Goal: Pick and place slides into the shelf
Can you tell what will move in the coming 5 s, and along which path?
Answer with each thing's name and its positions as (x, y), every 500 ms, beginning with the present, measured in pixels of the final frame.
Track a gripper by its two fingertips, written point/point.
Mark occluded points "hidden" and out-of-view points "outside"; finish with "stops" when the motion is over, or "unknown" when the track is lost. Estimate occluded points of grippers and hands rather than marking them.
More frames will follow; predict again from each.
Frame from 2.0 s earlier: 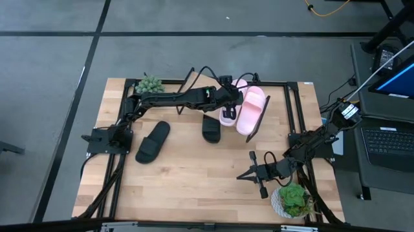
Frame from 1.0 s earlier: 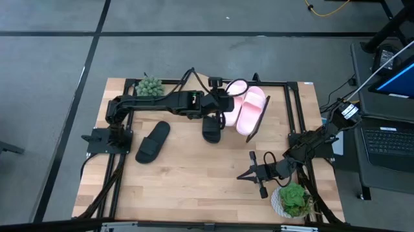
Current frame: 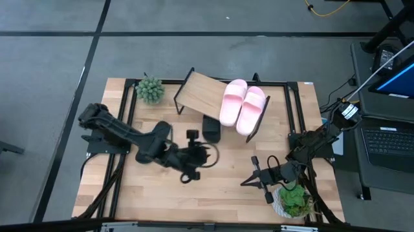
robot's left gripper: (210, 149)/(210, 154) (199, 160)/(199, 166) (195, 168)/(195, 173) (192, 171)/(192, 176) (192, 171)/(192, 176) (186, 176)/(185, 182) (160, 169)/(160, 174) (149, 165)/(149, 169) (145, 161)/(145, 165) stops

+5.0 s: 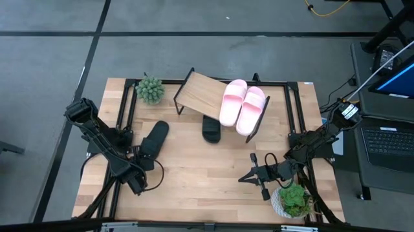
robot's left gripper: (143, 163)/(144, 167) (146, 161)/(147, 165) (146, 159)/(148, 166) (145, 160)/(145, 168) (144, 164)/(145, 173) (138, 165)/(139, 173) (142, 169)/(143, 177) (142, 166)/(143, 173) (142, 159)/(143, 166) (142, 157)/(143, 164) (143, 157)/(144, 163)

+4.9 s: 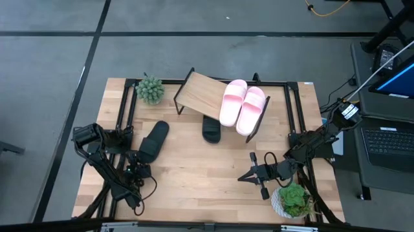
black slide sandal: (153, 142) (153, 141) (155, 148) (166, 150) (183, 137) (198, 124) (201, 110) (205, 105) (209, 101) (212, 98) (212, 97)
robot's left gripper: (143, 156)/(144, 163) (144, 161)/(144, 162) (146, 167)/(147, 168) (157, 169)/(157, 170) (174, 156)/(174, 157) (186, 144)/(186, 145) (191, 129)/(191, 130) (199, 119)/(199, 120) (204, 115)/(204, 116) stops

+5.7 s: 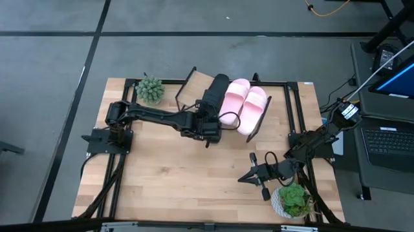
robot's left gripper: (205, 115)/(205, 116) (206, 113)/(205, 117) (206, 114)/(205, 119) (207, 121)/(205, 126) (206, 133)/(205, 139) (207, 153)/(206, 159) (211, 158)/(209, 164) (214, 153)/(213, 159) (216, 153)/(214, 159) (217, 153)/(215, 158) (213, 147)/(212, 152)

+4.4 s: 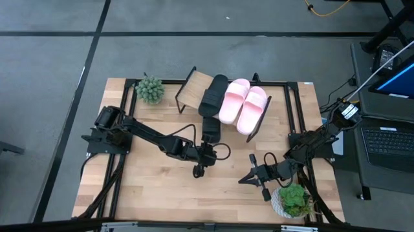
black slide sandal: (212, 122) (212, 122) (212, 122) (212, 122) (212, 123) (211, 126) (206, 140) (201, 149) (195, 134) (190, 120) (186, 107)
robot's left gripper: (217, 153)/(215, 158) (213, 147)/(212, 152) (211, 144)/(210, 149) (210, 138)/(209, 143) (211, 138)/(210, 143) (210, 143)/(210, 144) (205, 161)/(205, 161) (199, 172)/(199, 173) (186, 169)/(186, 169) (188, 152)/(188, 153) (183, 133)/(183, 133)

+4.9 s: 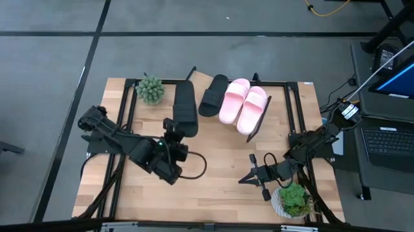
black slide sandal: (186, 109) (189, 101) (191, 92) (195, 90) stops
robot's left gripper: (184, 133)/(184, 133) (186, 126)/(186, 127) (186, 111)/(186, 112) (189, 107)/(188, 108) (187, 103)/(186, 104) (185, 104)/(185, 104) (187, 107)/(187, 107) (186, 105)/(186, 106) (187, 103)/(185, 107) (188, 99)/(186, 106) (190, 99)/(188, 106)
robot's right gripper: (239, 183)/(239, 182) (239, 183)/(239, 182) (239, 182)/(239, 182) (237, 179)/(237, 179) (234, 173)/(234, 173) stops

